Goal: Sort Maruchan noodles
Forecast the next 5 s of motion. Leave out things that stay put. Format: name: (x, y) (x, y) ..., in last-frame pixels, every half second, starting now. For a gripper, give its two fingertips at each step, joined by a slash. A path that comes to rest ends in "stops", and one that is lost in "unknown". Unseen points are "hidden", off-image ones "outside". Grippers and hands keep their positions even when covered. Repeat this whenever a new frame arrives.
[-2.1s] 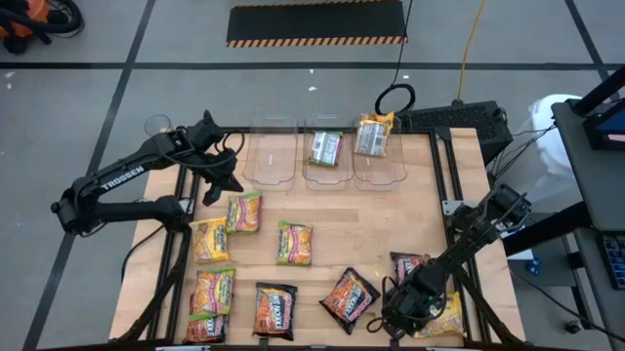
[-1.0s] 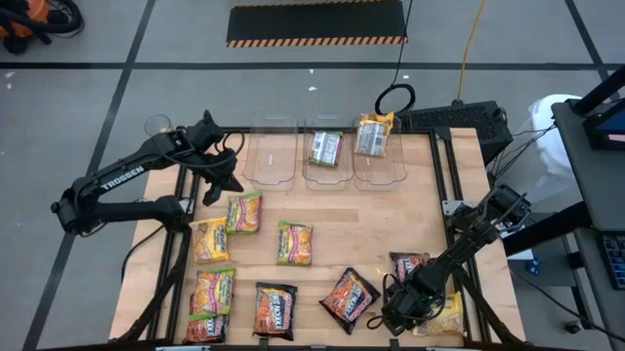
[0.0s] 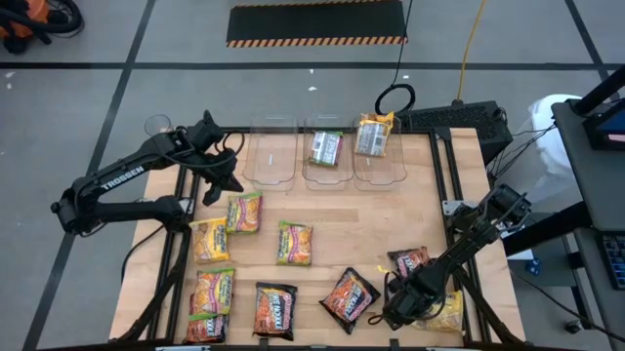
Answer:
yellow noodle packet: (436, 311) (438, 310) (439, 310) (437, 308) (426, 301) (414, 295) (400, 285) (388, 275) stops
black and orange noodle packet: (412, 270) (412, 269) (413, 268) (413, 265) (411, 257) (410, 248) (409, 242) stops
robot's right gripper: (410, 323)/(416, 319) (417, 319)/(424, 315) (422, 322)/(428, 319) (427, 321)/(427, 321) (411, 306)/(411, 306) (394, 285)/(394, 285) (379, 263)/(379, 263) (370, 254)/(370, 254) (366, 260)/(367, 258) (371, 257)/(371, 252) (376, 240)/(375, 236)

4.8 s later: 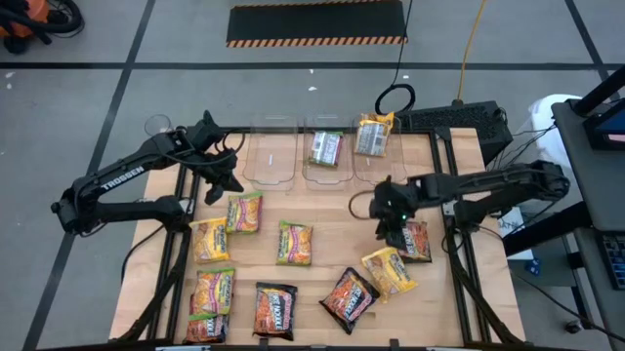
robot's right gripper: (376, 239)/(375, 234) (376, 244)/(375, 239) (375, 253)/(373, 249) (372, 252)/(369, 249) (370, 256)/(367, 253) (371, 258)/(368, 255) (374, 265)/(371, 263) (373, 267)/(370, 264) (372, 268)/(369, 265) (368, 263)/(368, 263) (363, 256)/(363, 256)

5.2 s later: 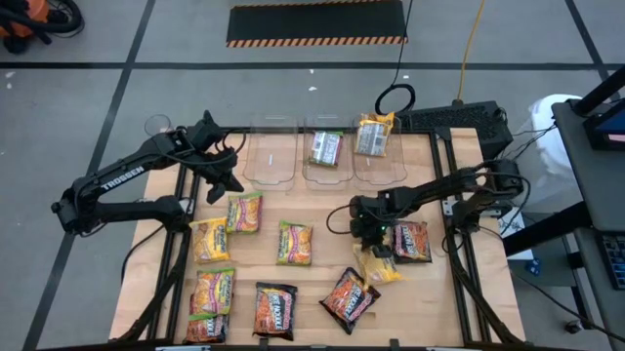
yellow noodle packet: (377, 263) (376, 246) (373, 234) (372, 211) (374, 187) (374, 154) stops
robot's right gripper: (361, 248)/(361, 248) (364, 225)/(364, 225) (368, 211)/(368, 211) (373, 196)/(373, 196) (378, 175)/(378, 175) (382, 142)/(382, 142) (379, 141)/(379, 141) (373, 147)/(373, 147) (373, 142)/(373, 142) (372, 129)/(372, 129) (370, 137)/(370, 137)

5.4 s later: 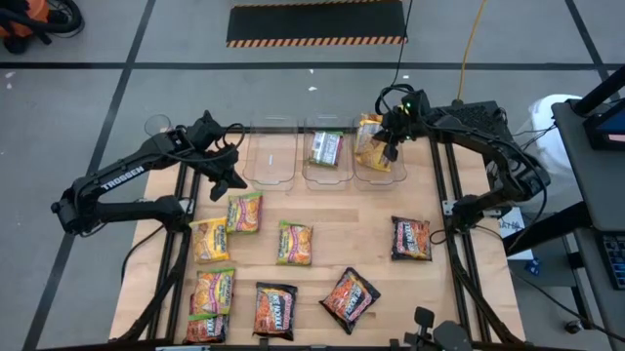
robot's left gripper: (246, 187)/(246, 188) (246, 187)/(246, 188) (246, 187)/(246, 188) (246, 187)/(246, 188) (246, 188)/(246, 188) (246, 188)/(246, 188) (246, 188)/(246, 189) (243, 191)/(243, 191) (242, 192)/(242, 193) (231, 219)/(231, 221) (222, 241)/(221, 243)
robot's right gripper: (372, 136)/(372, 136) (371, 130)/(371, 130) (370, 128)/(370, 128) (370, 130)/(370, 128) (372, 115)/(373, 113) (390, 120)/(391, 118) (360, 183)/(360, 180) (320, 211)/(320, 209) stops

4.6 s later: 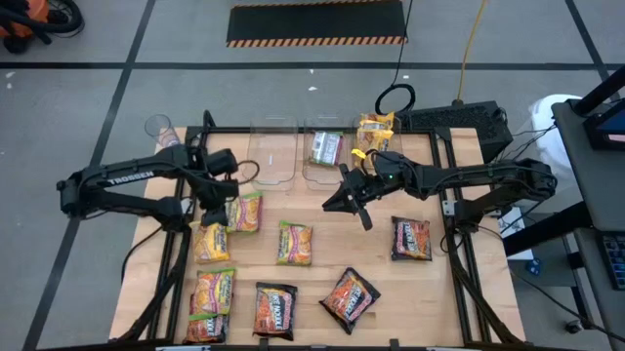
robot's left gripper: (226, 225)/(226, 227) (220, 245)/(219, 247) (227, 262)/(225, 265) (234, 263)/(233, 266) (241, 262)/(239, 265) (292, 203)/(291, 207) (326, 152)/(327, 156) (333, 149)/(334, 152) (346, 142)/(348, 144) (343, 133)/(346, 134) (330, 139)/(333, 140)
robot's right gripper: (323, 209)/(322, 206) (323, 209)/(322, 206) (323, 209)/(322, 207) (323, 209)/(322, 207) (324, 195)/(323, 193) (338, 180)/(338, 177) (339, 181)/(339, 178) (349, 170)/(350, 168) (372, 157)/(373, 154) stops

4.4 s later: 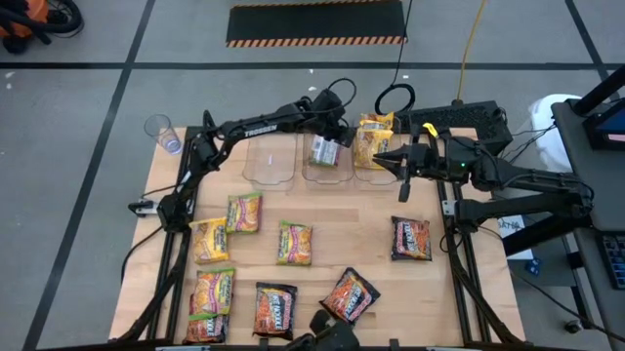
robot's left gripper: (346, 137)/(349, 138) (328, 141)/(330, 142) (329, 128)/(332, 130) (329, 150)/(331, 152) (330, 156)/(330, 160) (314, 159)/(314, 162) (301, 161)/(301, 163) (265, 184)/(265, 187) (224, 225)/(223, 227) (224, 259)/(222, 261) (226, 259)/(225, 262)

